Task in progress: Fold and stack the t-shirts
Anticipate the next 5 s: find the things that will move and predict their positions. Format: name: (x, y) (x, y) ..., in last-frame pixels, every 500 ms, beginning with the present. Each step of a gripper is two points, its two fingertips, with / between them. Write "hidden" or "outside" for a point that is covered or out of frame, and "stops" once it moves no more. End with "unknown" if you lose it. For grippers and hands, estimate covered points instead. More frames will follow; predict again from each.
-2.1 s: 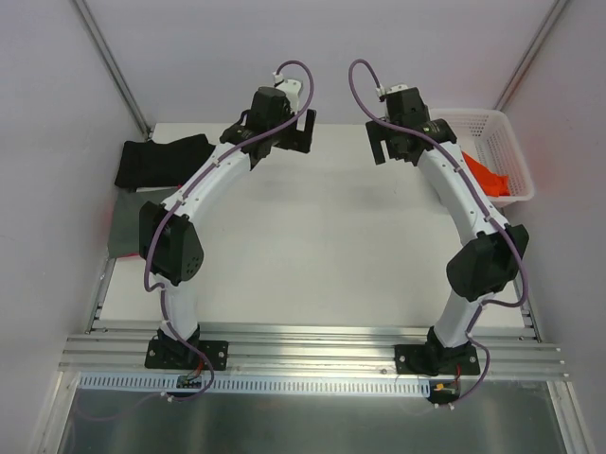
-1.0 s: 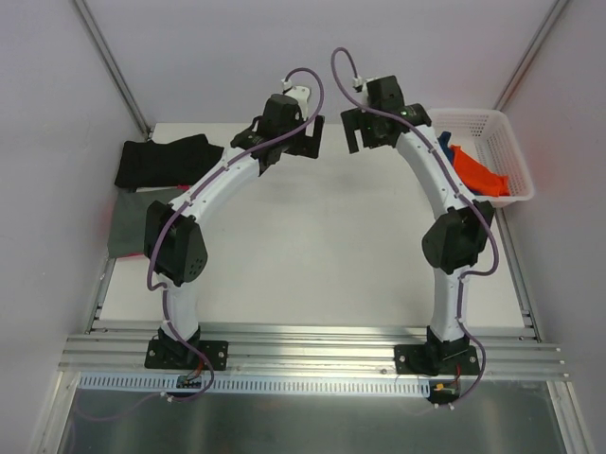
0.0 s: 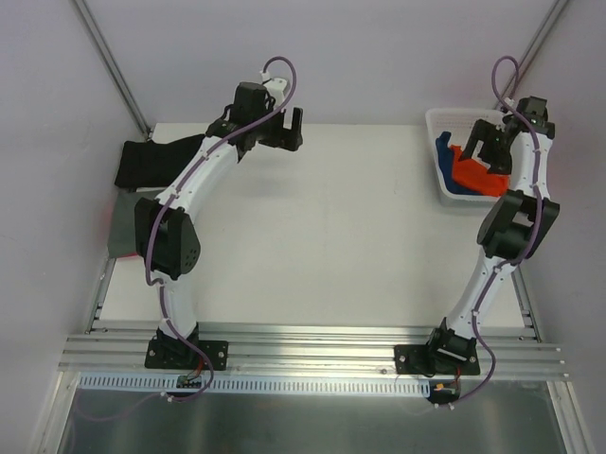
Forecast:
orange t-shirt: (476, 175) (476, 175) (476, 176) (477, 173) (478, 159) (398, 161) (345, 212) stops
robot's left gripper: (271, 133)/(301, 141) (279, 139)/(307, 150) (281, 139)/(309, 150) (286, 139)/(314, 148) (280, 139)/(309, 146) (210, 117)/(243, 115) (208, 112)/(242, 110) (212, 114)/(246, 114) (215, 172)/(246, 177) (214, 150)/(246, 153) (214, 145)/(246, 148)
robot's right gripper: (460, 160)/(487, 171) (465, 167)/(490, 179) (468, 178)/(493, 191) (476, 188)/(476, 188) (477, 123)/(477, 123) (370, 88)/(370, 88) (391, 127)/(405, 136) (342, 208)/(356, 201) (367, 244)/(380, 233) (360, 260)/(370, 247) (357, 256)/(362, 249)

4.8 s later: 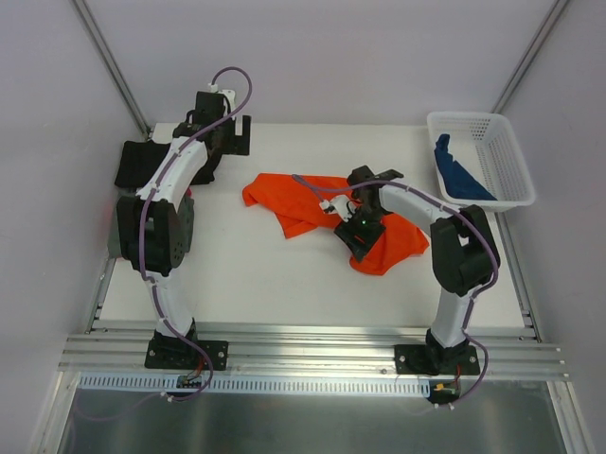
orange t-shirt: (345, 216) (344, 215) (342, 201) stops
robot's right gripper: (358, 261)/(367, 249) (358, 256)/(360, 253) (363, 230)/(363, 230) (408, 183)/(421, 172) (377, 172)/(388, 162) (360, 182)/(366, 172) (354, 168)/(361, 157) (355, 168)/(361, 158) (357, 177)/(363, 167) (357, 180)/(362, 172) (362, 173)/(362, 173)

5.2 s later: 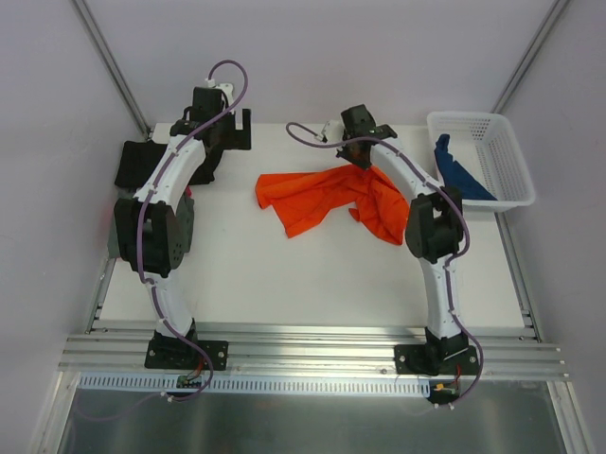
orange t-shirt: (345, 199) (355, 184) (361, 179) (362, 178) (362, 179) (362, 179) (360, 179) (358, 179) stops
robot's left gripper: (218, 143)/(249, 144) (237, 168)/(265, 175) (243, 190)/(269, 199) (264, 203)/(286, 212) (273, 198)/(292, 205) (283, 203)/(296, 208) (287, 203)/(288, 203) (270, 154)/(273, 155) (260, 162)/(277, 164) (258, 152)/(278, 154) (263, 164)/(281, 165)
robot's right gripper: (367, 161)/(367, 161) (401, 95)/(401, 95) (419, 86)/(419, 86) (412, 94)/(412, 94) (411, 95)/(411, 95) (410, 95)/(410, 95) (410, 96)/(410, 96) (410, 96)/(410, 96) (405, 96)/(405, 96) (396, 99)/(396, 99) (398, 99)/(398, 99)

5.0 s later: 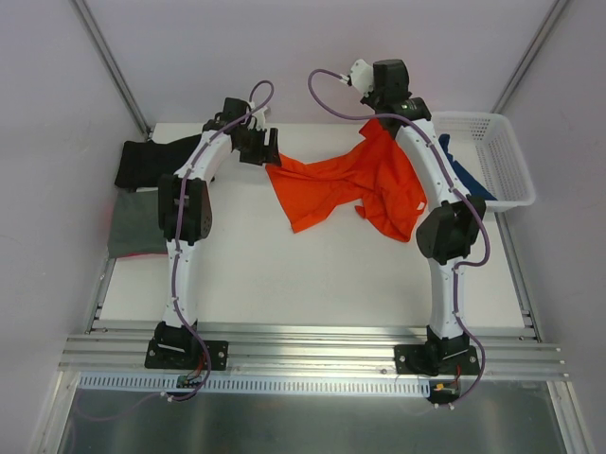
orange t-shirt: (355, 182) (355, 182) (355, 182) (355, 182) (355, 182) (354, 181) (351, 175) (349, 154) (348, 191) (354, 235) (329, 240)
robot's left gripper: (263, 164)/(281, 164) (270, 160)/(286, 162) (271, 164)/(287, 165) (272, 164)/(287, 166) (276, 162)/(284, 163) (278, 161)/(279, 161) (257, 126)/(257, 127) (231, 110)/(232, 110) (204, 150)/(205, 151) (187, 173)/(188, 174) (209, 127)/(210, 127)
robot's right gripper: (398, 99)/(398, 99) (397, 100)/(397, 100) (399, 102)/(399, 102) (399, 105)/(399, 105) (398, 106)/(398, 106) (398, 106)/(398, 106) (407, 101)/(407, 101) (461, 83)/(461, 83) (496, 148)/(496, 148) (557, 210)/(557, 210) (496, 148)/(496, 148)

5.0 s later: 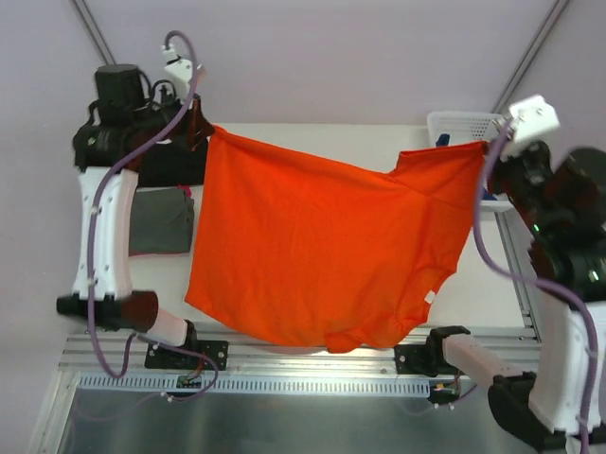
orange t-shirt: (327, 240) (327, 220) (327, 211) stops
robot's left gripper: (212, 127)/(213, 128) (237, 138)/(238, 139) (239, 143)/(240, 143) (240, 157)/(241, 157) (241, 158)/(241, 158) (240, 157)/(241, 158) (235, 160)/(245, 163) (225, 161)/(244, 165) (222, 198)/(238, 200) (218, 193)/(235, 196) (218, 187)/(235, 189)
robot's right gripper: (487, 143)/(487, 143) (416, 107)/(416, 107) (393, 128)/(393, 128) (402, 152)/(402, 152) (408, 158)/(408, 158) (409, 163)/(409, 163) (400, 188)/(408, 182) (393, 201)/(411, 189) (383, 281)/(395, 268) (389, 296)/(395, 281) (378, 279)/(383, 266)

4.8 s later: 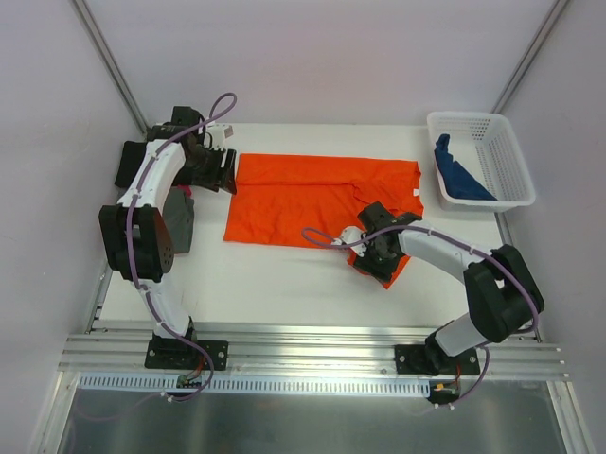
robot's left gripper: (219, 190)/(235, 192) (217, 181)/(233, 183) (218, 182)/(234, 183) (217, 182)/(234, 183) (219, 222)/(234, 220) (225, 233)/(238, 228) (223, 237)/(235, 230) (223, 239)/(234, 233) (226, 239)/(231, 236) (228, 236)/(228, 236) (224, 224)/(224, 224)
robot's right gripper: (381, 281)/(386, 267) (381, 288)/(386, 274) (383, 292)/(387, 280) (386, 286)/(386, 286) (391, 270)/(391, 270) (395, 267)/(395, 267) (392, 259)/(392, 259) (392, 257)/(392, 257) (393, 256)/(393, 256) (399, 252)/(399, 252) (402, 248)/(402, 248)

